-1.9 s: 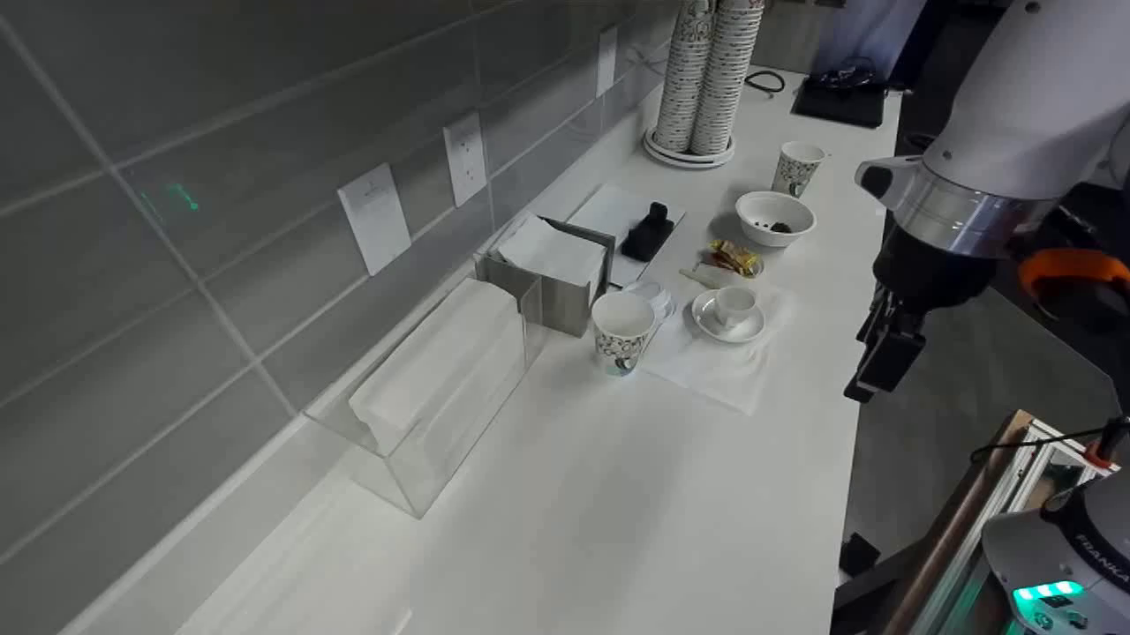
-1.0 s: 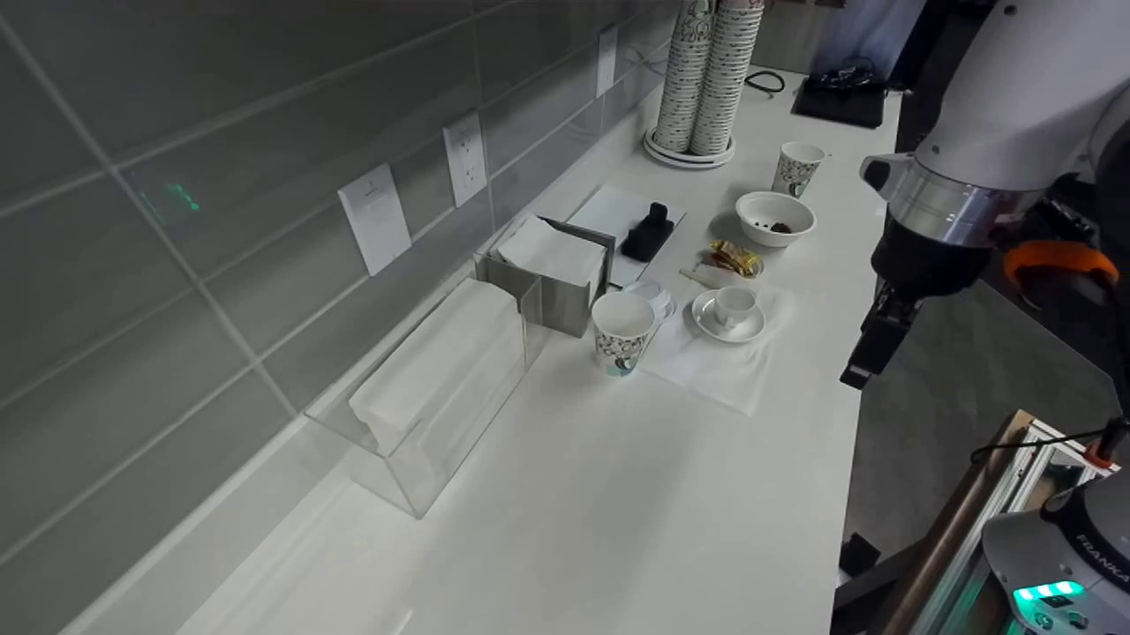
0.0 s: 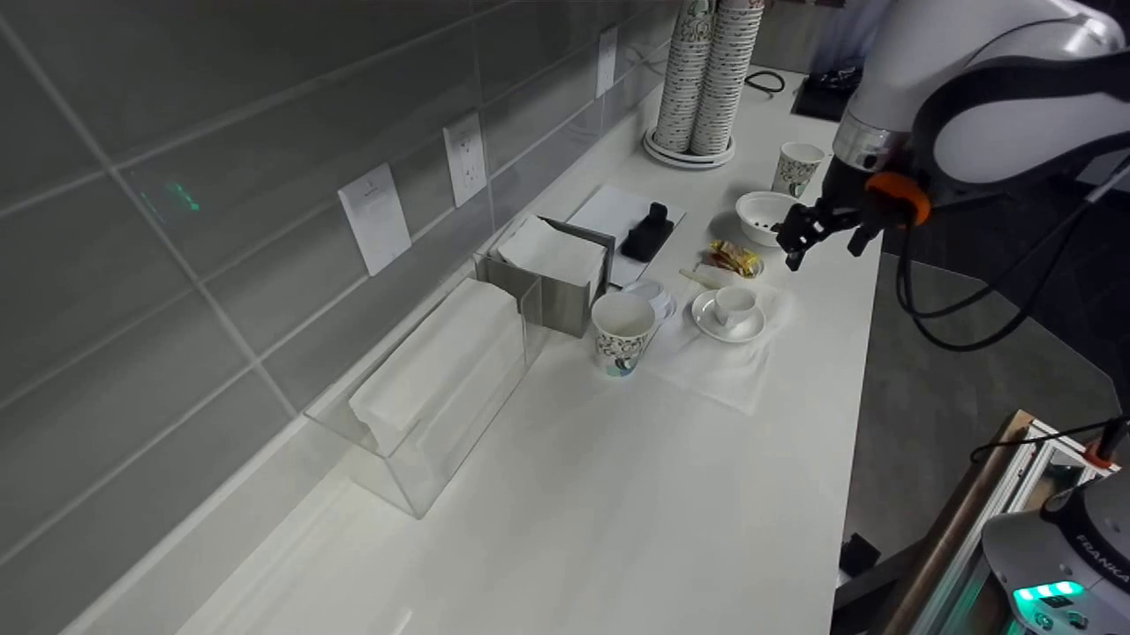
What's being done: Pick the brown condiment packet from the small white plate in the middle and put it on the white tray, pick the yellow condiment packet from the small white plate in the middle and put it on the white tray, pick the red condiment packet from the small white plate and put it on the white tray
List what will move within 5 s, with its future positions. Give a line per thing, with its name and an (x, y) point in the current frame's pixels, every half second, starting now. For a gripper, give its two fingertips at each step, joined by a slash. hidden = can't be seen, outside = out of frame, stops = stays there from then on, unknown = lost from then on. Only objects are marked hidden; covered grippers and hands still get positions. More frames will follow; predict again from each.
gripper: (851, 251)/(794, 264) (806, 236)/(751, 243) (799, 227)/(744, 232) (797, 228)/(743, 233) (795, 227)/(741, 231) (766, 236)/(715, 239) (753, 244)/(707, 245) (747, 246)/(714, 247) (743, 250)/(717, 251) (737, 250)/(722, 251) (729, 248)/(728, 248)

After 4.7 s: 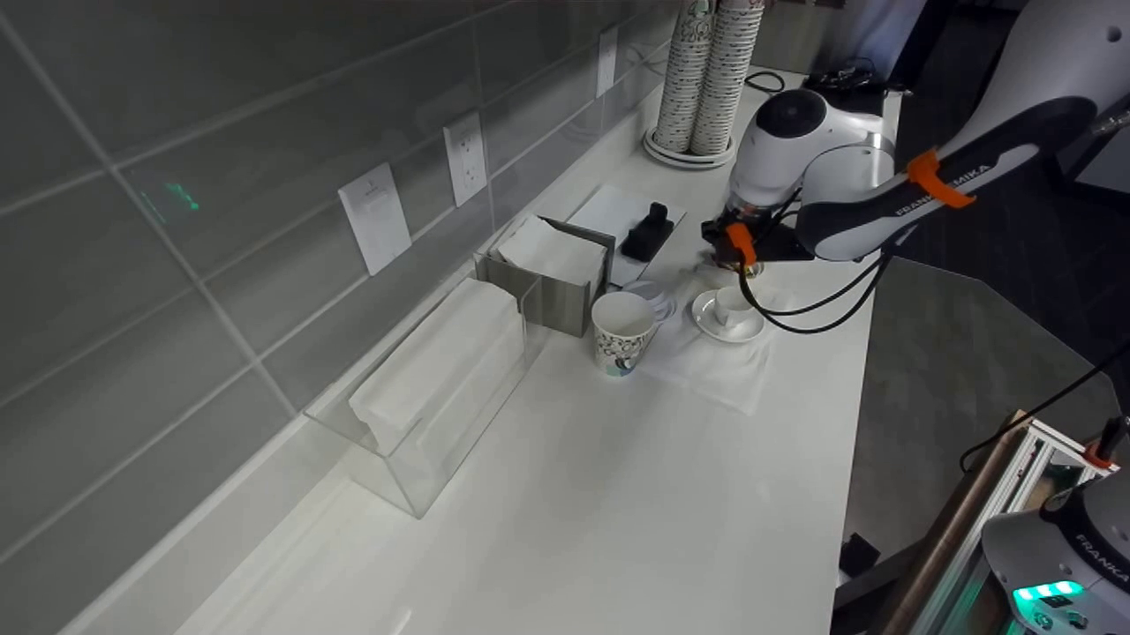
brown condiment packet: (722, 259) (722, 252) (722, 245) hidden (679, 200) (645, 206) (621, 194) (618, 217) stops
gripper: (732, 251)/(727, 251) (727, 243)/(726, 243) (727, 223)/(727, 223) (711, 205)/(710, 205) (684, 193)/(684, 193) (645, 212)/(644, 211) (628, 197)/(627, 197) (642, 194)/(626, 189) (663, 201)/(625, 190) (721, 198)/(671, 194) (738, 227)/(688, 228)

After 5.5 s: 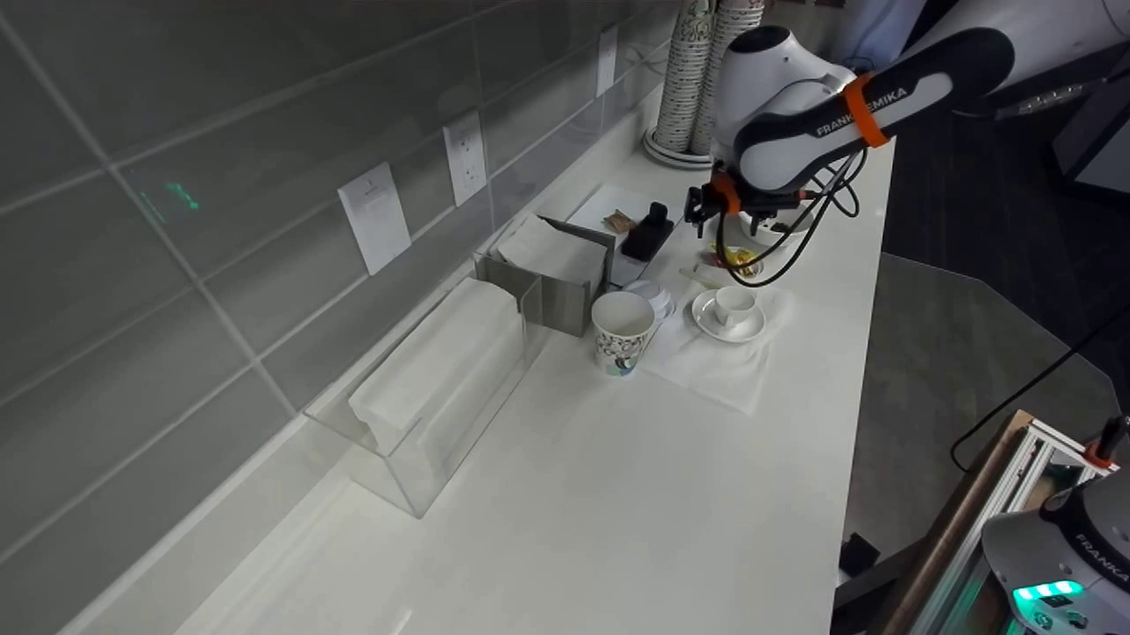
gripper: (751, 231)/(702, 233) (752, 241)/(713, 242) (736, 235)/(699, 234) (729, 238)/(697, 237) (722, 241)/(699, 240) (714, 243)/(707, 243) (711, 244)/(710, 244) (719, 232)/(718, 232) (743, 229)/(717, 231) (745, 237)/(706, 242) (734, 249)/(701, 254)

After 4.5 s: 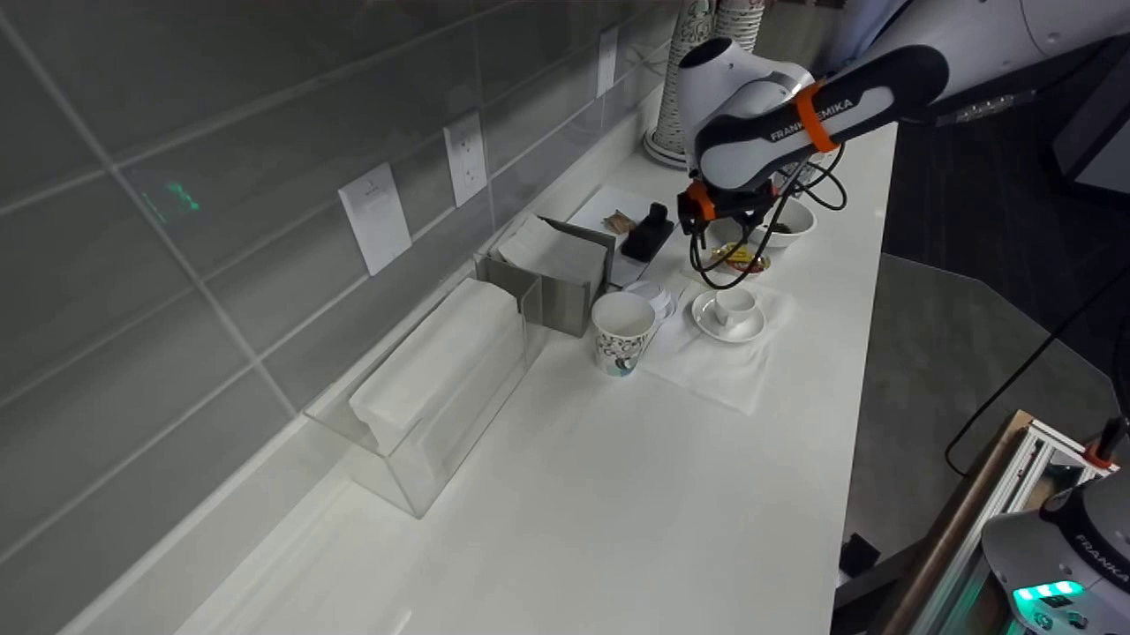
yellow condiment packet: (736, 254) (736, 254) (736, 254) (735, 253) (727, 248) (722, 234) (731, 212) (698, 179) (667, 172) (644, 178) (635, 206)
gripper: (744, 238)/(706, 244) (733, 249)/(700, 254) (722, 249)/(707, 251) (716, 248)/(716, 248) (717, 235)/(717, 235) (724, 207)/(723, 207) (728, 187)/(727, 187) (698, 153)/(698, 153) (669, 146)/(669, 146) (650, 158)/(649, 158) (650, 159)/(641, 154)

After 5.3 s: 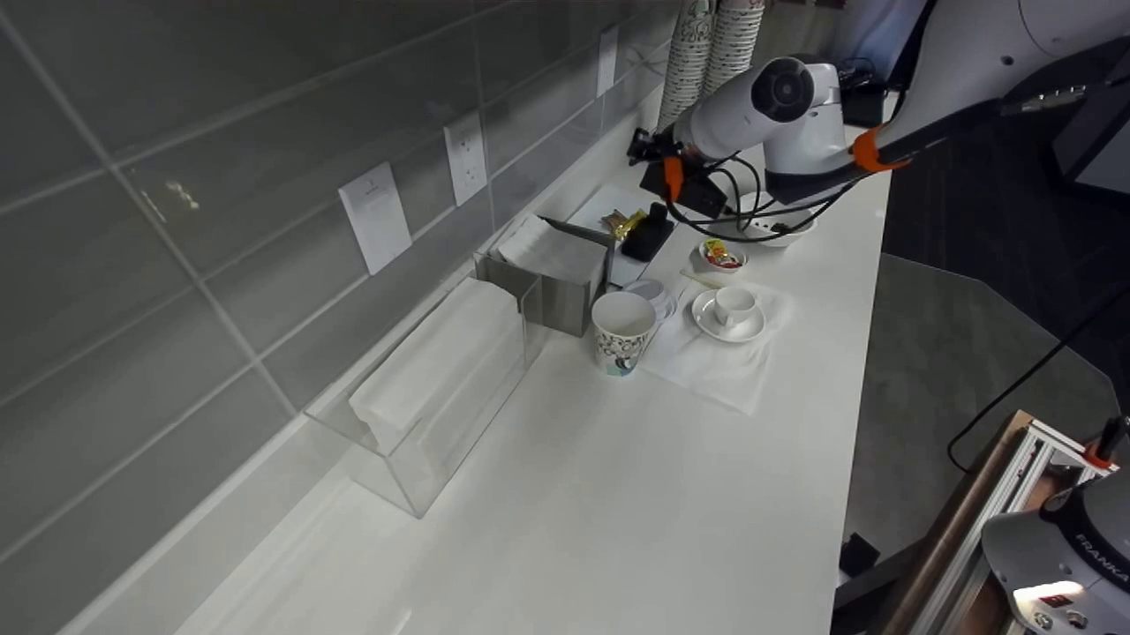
gripper: (655, 172)/(631, 161) (681, 216)/(637, 206) (710, 206)/(662, 201) (740, 212)/(689, 213) (743, 231)/(696, 233) (736, 256)/(704, 258) (732, 258)/(706, 260) (721, 257)/(696, 259) (713, 259)/(696, 261) (709, 259)/(701, 260) (709, 258)/(708, 259)

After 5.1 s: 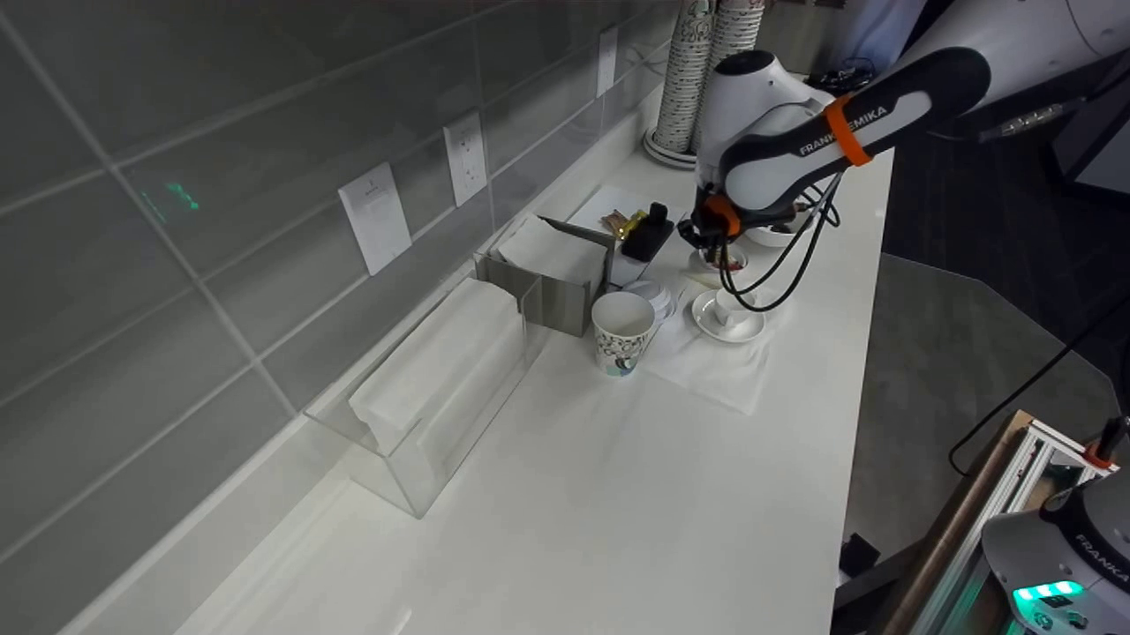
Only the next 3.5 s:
red condiment packet: (717, 261) (713, 243) (710, 208) (684, 191) (658, 173) (644, 182) (630, 195) (618, 206)
gripper: (709, 257)/(709, 257) (710, 231)/(710, 231) (710, 193)/(709, 193) (682, 162)/(682, 162) (662, 154)/(662, 154) (640, 158)/(639, 157) (637, 179)/(616, 167) (681, 173)/(637, 157)

